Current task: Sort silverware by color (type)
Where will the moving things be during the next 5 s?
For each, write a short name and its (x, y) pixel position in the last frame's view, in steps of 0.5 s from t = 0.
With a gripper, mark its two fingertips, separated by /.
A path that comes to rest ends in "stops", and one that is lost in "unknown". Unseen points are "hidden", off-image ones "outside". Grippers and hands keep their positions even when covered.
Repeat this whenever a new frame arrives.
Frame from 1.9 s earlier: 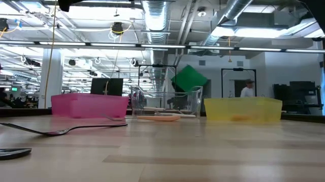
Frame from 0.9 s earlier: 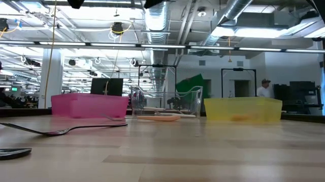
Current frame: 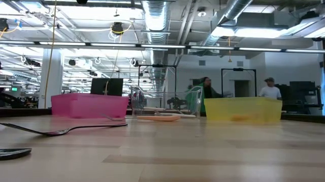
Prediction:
robot's left gripper: outside outside outside (108, 21)/(98, 4) (114, 25)/(105, 5) (118, 33)/(112, 15) (126, 33)/(122, 15) (127, 34)/(125, 18) (126, 52)/(129, 43) (141, 77)/(144, 76) (150, 103)/(150, 107)
robot's right gripper: outside outside outside outside outside outside outside outside outside/(248, 5) outside/(248, 7) outside/(249, 9)

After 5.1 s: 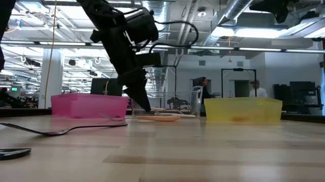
orange-handled fork: (144, 118) (144, 118) (144, 118) (151, 89) (160, 53) (169, 17) (168, 15) (167, 13) (167, 14) (167, 18) (167, 23)
robot's left gripper: (149, 106)/(149, 109) (140, 116)/(138, 120) (132, 123)/(132, 125) (135, 118)/(136, 118) (161, 58)/(161, 58) (170, 17)/(170, 17) (168, 14)/(168, 14) (169, 12)/(169, 12) (168, 14)/(168, 14) (167, 15)/(167, 15) (166, 16)/(166, 16)
robot's right gripper: outside/(249, 9) (249, 1)/(249, 13) (248, 3)/(248, 14) outside/(247, 11) (243, 0)/(244, 13) (222, 12)/(228, 25) (193, 3)/(199, 20) outside/(186, 14) outside/(172, 12) (167, 0)/(173, 12) (169, 5)/(170, 8)

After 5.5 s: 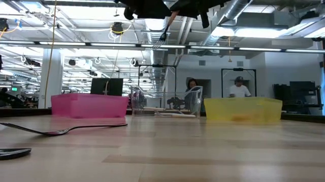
orange-handled fork: (167, 28) (193, 46) (219, 64) (235, 78) (236, 86) (238, 93) (239, 99) (239, 107) (239, 116) stops
robot's left gripper: (165, 16)/(170, 13) (153, 19)/(161, 16) (140, 8)/(146, 4) (140, 9)/(146, 5) (139, 12)/(146, 8) (139, 12)/(146, 9) (139, 12)/(146, 9) (138, 17)/(144, 13) (137, 21)/(142, 17) (124, 32)/(121, 22) (64, 2)/outside
robot's right gripper: (170, 11)/(171, 14) (186, 28)/(188, 30) (229, 41)/(230, 43) (237, 73)/(239, 76) (236, 91)/(238, 93) (235, 91)/(241, 98) (233, 88)/(240, 94) (242, 93)/(249, 95) (245, 89)/(252, 90) (239, 65)/(246, 65) (231, 60)/(238, 62)

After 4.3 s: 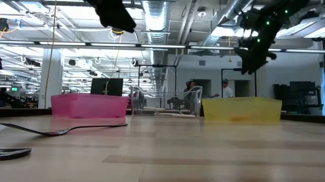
white-handled fork: hidden hidden hidden hidden hidden hidden hidden hidden (1, 131) (6, 130) (9, 126)
robot's left gripper: (133, 31)/(135, 26) (90, 17)/outside (31, 5)/outside (1, 7)/outside outside outside outside outside outside outside outside
robot's right gripper: (242, 75)/(249, 74) (233, 61)/(240, 62) (226, 57)/(232, 60) (218, 49)/(223, 54) (211, 38)/(216, 45) (209, 33)/(216, 42) (209, 33)/(216, 42) (209, 34)/(216, 42) (209, 34)/(216, 42) (206, 31)/(213, 40) (197, 15)/(202, 26)

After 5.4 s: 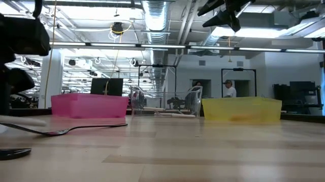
white-handled fork: (13, 120) (30, 76) (81, 30) (115, 20) (123, 30) (131, 41) (140, 54) (150, 67) (160, 81) (154, 42) (143, 27)
robot's left gripper: outside (42, 79)/(41, 78) (101, 30)/(102, 28) (127, 16)/(128, 14) (138, 24)/(139, 22) (142, 33)/(143, 32) (151, 47)/(152, 46) (165, 62)/(166, 61) (170, 78)/(171, 78) (165, 43)/(166, 42) (151, 22)/(152, 21)
robot's right gripper: (197, 16)/(202, 26) (197, 15)/(202, 26) (195, 12)/(200, 23) (194, 9)/(199, 21) (191, 14)/(196, 25) (187, 16)/(192, 27) (187, 15)/(192, 26) (187, 16)/(192, 27) (189, 20)/(194, 30) (182, 19)/(188, 30) (164, 3)/(170, 17)

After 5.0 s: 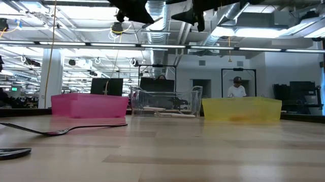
white-handled fork: (143, 27) (148, 18) (149, 15) (153, 16) (156, 18) (161, 22) (167, 26) (166, 46) (164, 70) (162, 90) (160, 96)
robot's left gripper: (151, 22)/(152, 21) (155, 12)/(156, 11) (157, 9)/(157, 9) (162, 14)/(162, 14) (165, 9)/(166, 9) (168, 14)/(169, 13) (166, 12)/(166, 12) outside outside stops
robot's right gripper: (164, 3)/(170, 17) outside/(171, 15) (166, 0)/(173, 17) outside/(173, 15) (168, 3)/(174, 19) (169, 9)/(171, 16) (170, 16)/(171, 18) (174, 41)/(175, 43) (166, 67)/(167, 68) (168, 76)/(169, 77) (165, 84)/(166, 85)

